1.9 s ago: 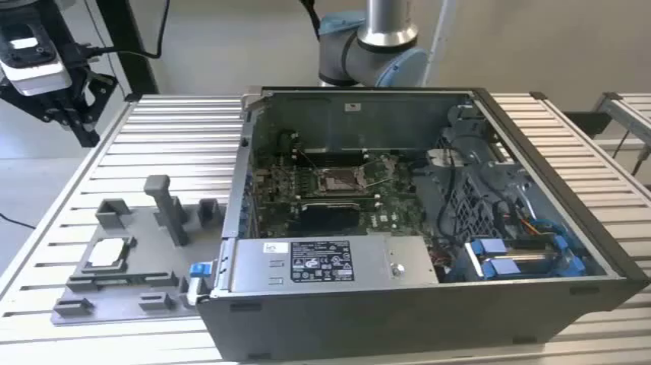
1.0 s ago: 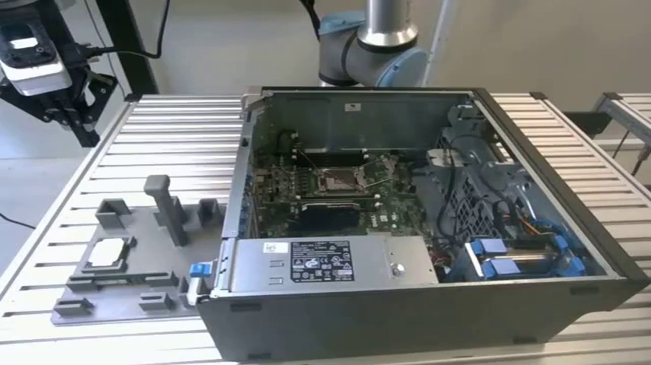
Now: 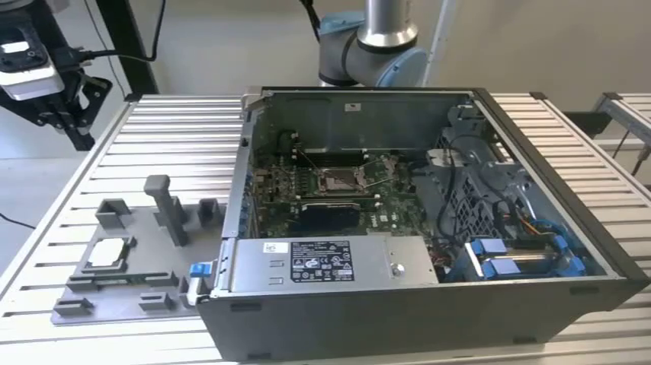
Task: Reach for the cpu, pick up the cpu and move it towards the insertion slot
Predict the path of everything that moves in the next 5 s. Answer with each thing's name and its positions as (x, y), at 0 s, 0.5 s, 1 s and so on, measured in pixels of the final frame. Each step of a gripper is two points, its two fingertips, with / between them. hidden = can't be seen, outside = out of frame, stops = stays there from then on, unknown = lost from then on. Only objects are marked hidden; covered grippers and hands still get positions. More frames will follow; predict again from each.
black robot gripper: (81, 149)/(90, 147) (77, 153)/(85, 151) (72, 156)/(80, 154) (69, 158)/(77, 156) (67, 158)/(79, 156) (62, 158)/(82, 157) (53, 158)/(89, 156) (44, 156)/(96, 154) (43, 156)/(96, 153) (45, 159)/(98, 156) (47, 162)/(99, 160)

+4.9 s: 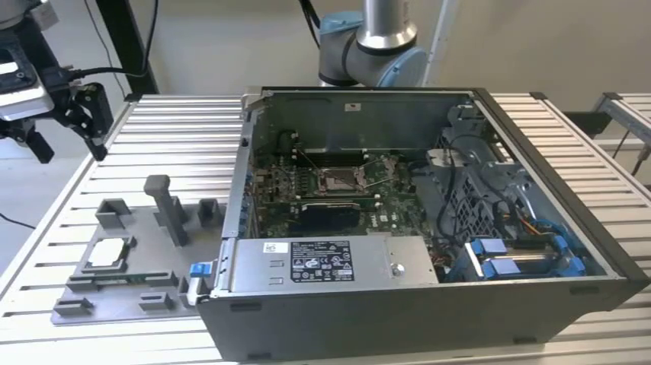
black robot gripper: (47, 161)/(99, 159) (50, 166)/(101, 164) (53, 171)/(103, 169) (56, 176)/(105, 174) (58, 181)/(106, 179) (60, 186)/(107, 184) (62, 191)/(109, 189) (63, 196)/(109, 194) (63, 202)/(110, 200) (63, 209)/(111, 207) (64, 214)/(112, 212)

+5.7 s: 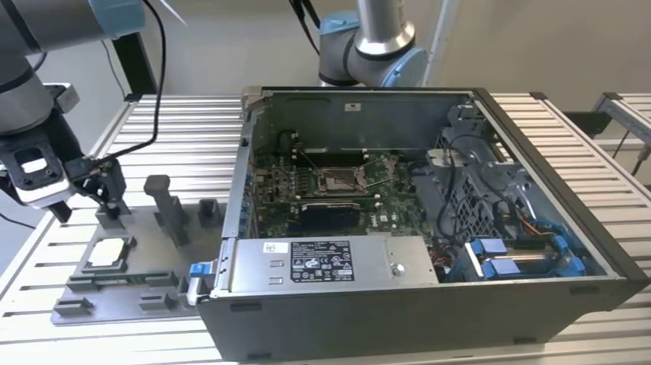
black robot gripper: (65, 221)/(113, 218) (68, 226)/(115, 223) (70, 231)/(117, 228) (73, 235)/(119, 233) (75, 240)/(121, 237) (78, 244)/(123, 241) (80, 247)/(125, 244) (82, 250)/(126, 247) stops

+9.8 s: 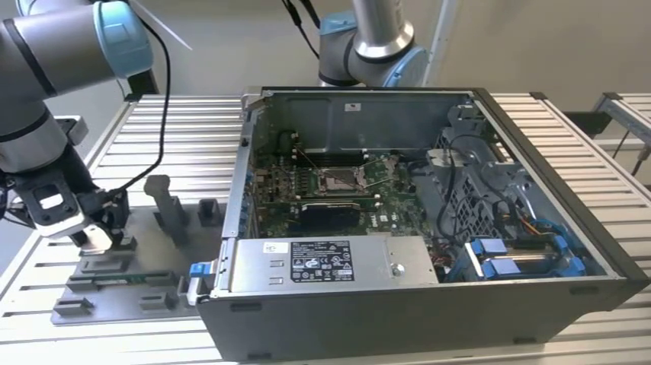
silver square CPU: (97, 239) (96, 237) (91, 231) (86, 224) (82, 220) (80, 217) (79, 215) (76, 212) (73, 208) (70, 204) (67, 200)
black robot gripper: (81, 245)/(116, 242) (79, 243)/(115, 240) (75, 238)/(111, 234) (69, 230)/(106, 227) (66, 225)/(103, 222) (64, 222)/(101, 219) (62, 220)/(100, 217) (59, 217)/(97, 214) (56, 213)/(95, 210) (53, 209)/(92, 206) (49, 205)/(89, 202)

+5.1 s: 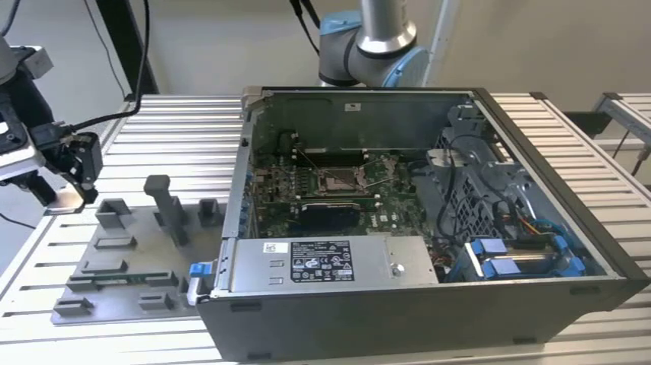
silver square CPU: (66, 200) (61, 194) (54, 186) (46, 176) (36, 162) (36, 156) (39, 153) (42, 149) (45, 146) (52, 146) (60, 146)
black robot gripper: (49, 204)/(88, 201) (44, 198)/(84, 195) (37, 190)/(79, 187) (29, 179)/(72, 177) (18, 165)/(63, 163) (17, 159)/(63, 157) (20, 156)/(66, 154) (23, 152)/(69, 150) (25, 149)/(72, 147) (33, 149)/(80, 147) (41, 148)/(87, 147)

